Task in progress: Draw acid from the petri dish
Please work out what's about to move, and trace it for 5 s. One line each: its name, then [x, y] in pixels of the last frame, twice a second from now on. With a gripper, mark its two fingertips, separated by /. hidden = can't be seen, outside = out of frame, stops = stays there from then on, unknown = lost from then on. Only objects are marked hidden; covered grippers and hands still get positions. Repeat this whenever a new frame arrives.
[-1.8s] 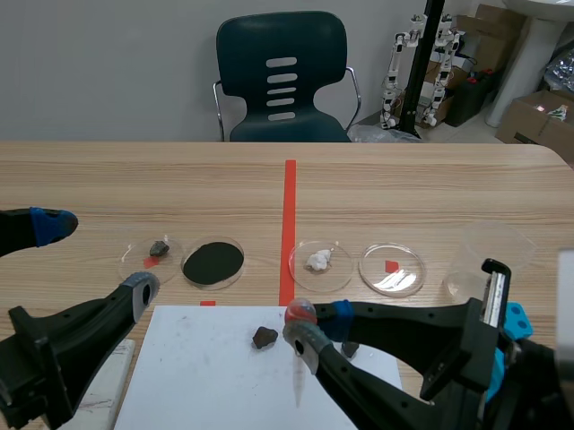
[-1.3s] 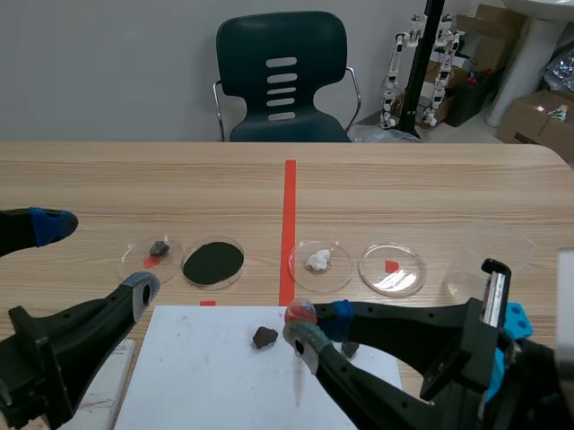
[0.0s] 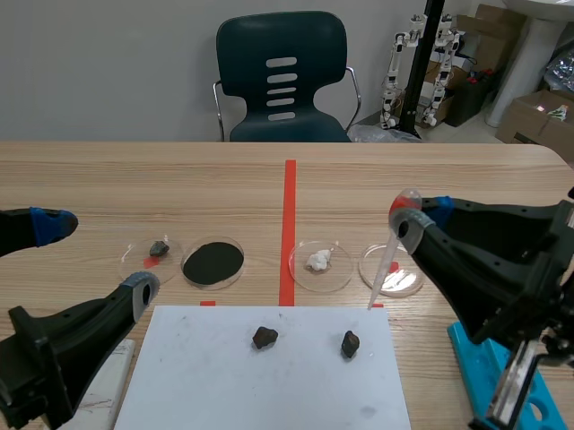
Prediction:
clear plastic dropper with red band: [395, 239] [420, 165] [390, 183] [392, 199] [393, 214] [394, 226] stops
right gripper: [396, 217]/[413, 209] [419, 149]/[433, 142] [389, 159]/[401, 154] [392, 175]/[402, 171] [395, 190]/[404, 187] [398, 201]/[406, 198] stops

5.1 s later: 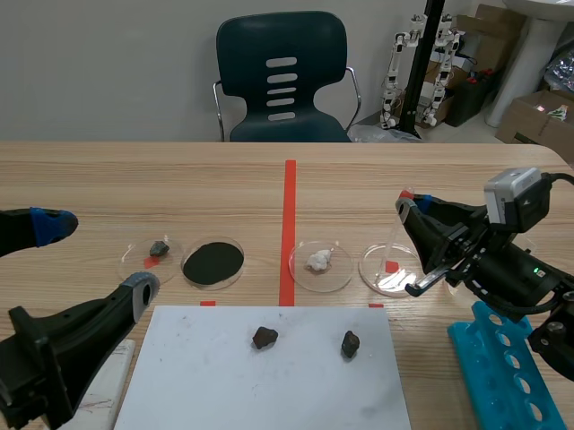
clear plastic dropper with red band: [395, 229] [395, 229] [395, 229] [395, 214] [392, 213] [383, 232] [368, 270] [361, 289] stops
right gripper: [399, 204]/[410, 200] [399, 204]/[410, 200] [399, 204]/[410, 200] [400, 191]/[411, 186] [394, 190]/[407, 184] [381, 211]/[397, 203] [362, 252]/[379, 241] [353, 271]/[370, 260] stops

